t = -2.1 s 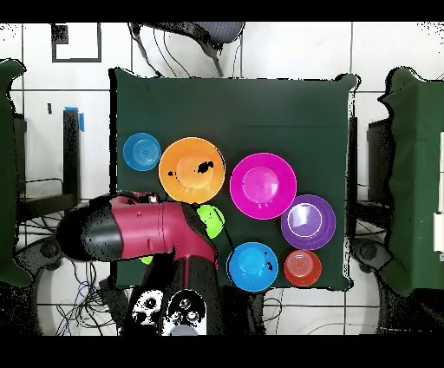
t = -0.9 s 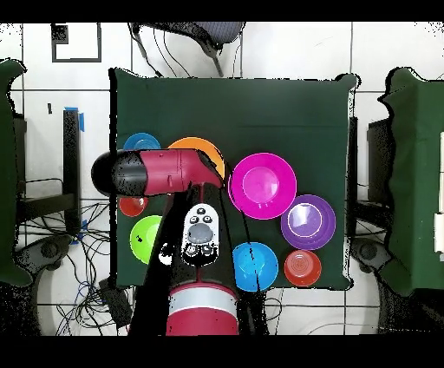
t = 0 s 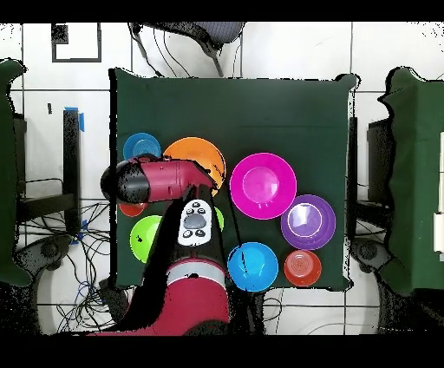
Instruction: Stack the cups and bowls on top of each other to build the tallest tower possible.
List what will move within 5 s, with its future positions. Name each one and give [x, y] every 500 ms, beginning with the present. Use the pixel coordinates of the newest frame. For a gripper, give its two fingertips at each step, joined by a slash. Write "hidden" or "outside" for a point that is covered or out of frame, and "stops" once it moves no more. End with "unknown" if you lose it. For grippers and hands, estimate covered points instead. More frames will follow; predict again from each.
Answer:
robot gripper: [157, 177]/[169, 173] [159, 180]/[170, 176] [160, 182]/[171, 178] [160, 183]/[171, 179] [160, 183]/[172, 179] [161, 183]/[172, 179] [162, 184]/[173, 180] [162, 185]/[173, 181] [161, 188]/[171, 183] [159, 192]/[169, 186] [159, 192]/[170, 186]

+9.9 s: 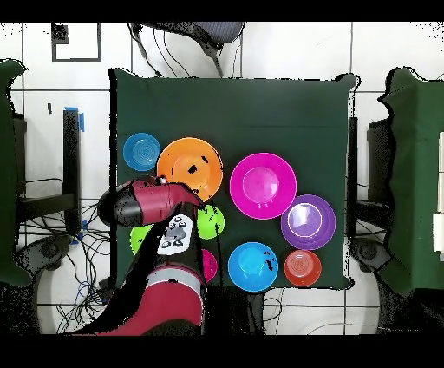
large orange bowl: [189, 171] [189, 170] [189, 170] [190, 169] [188, 168] [187, 163] [189, 152] [188, 142] [182, 135] [173, 122] [162, 116]
robot gripper: [162, 191]/[165, 189] [162, 190]/[165, 188] [162, 190]/[165, 188] [161, 187]/[164, 185] [157, 181]/[160, 179] [155, 170]/[159, 169] [157, 155]/[160, 154] [155, 141]/[159, 141] [149, 131]/[153, 131] [142, 115]/[145, 116] [134, 107]/[137, 108]

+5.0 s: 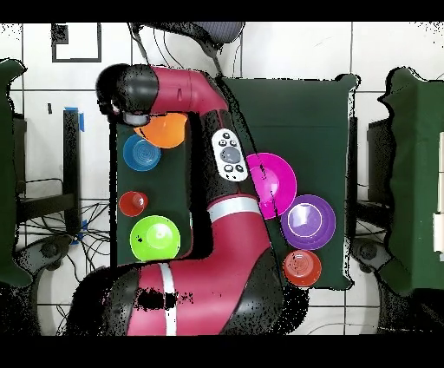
large orange bowl: [162, 116] [163, 113] [162, 112] [164, 110] [169, 109] [183, 105] [191, 108] [193, 116] [192, 121] stops
robot gripper: [134, 107]/[137, 108] [137, 102]/[141, 102] [140, 98]/[144, 99] [145, 95]/[148, 96] [151, 93]/[155, 94] [167, 90]/[171, 91] [176, 98]/[179, 99] [178, 116]/[181, 117] [175, 119]/[179, 121] [169, 120]/[173, 121] [169, 113]/[173, 115]

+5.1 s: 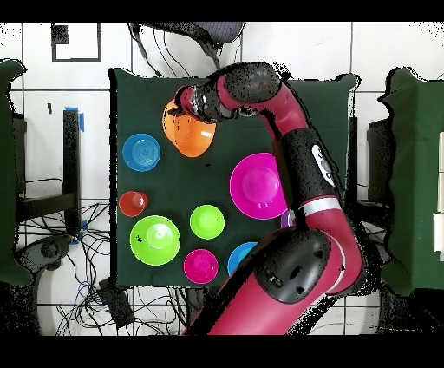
robot gripper: [169, 112]/[173, 114] [171, 106]/[175, 108] [177, 109]/[181, 110] [179, 117]/[184, 118] [184, 120]/[188, 122] [187, 120]/[192, 122] [188, 122]/[192, 124] [187, 125]/[192, 126] [185, 120]/[190, 121] [182, 108]/[186, 109] [186, 102]/[191, 103]

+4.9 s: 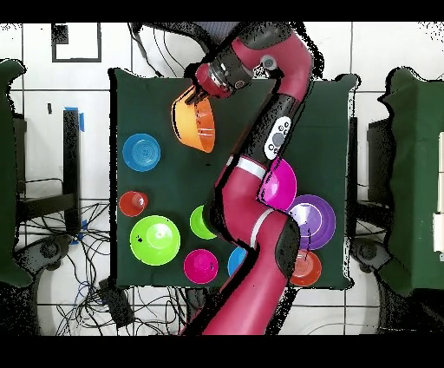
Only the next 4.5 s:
large orange bowl: [194, 119] [195, 116] [197, 115] [203, 114] [207, 115] [212, 116] [215, 116] stops
robot gripper: [186, 102]/[191, 103] [191, 98]/[196, 99] [197, 95]/[201, 97] [205, 96]/[208, 97] [212, 99]/[215, 100] [219, 101]/[223, 103] [223, 101]/[227, 103] stops

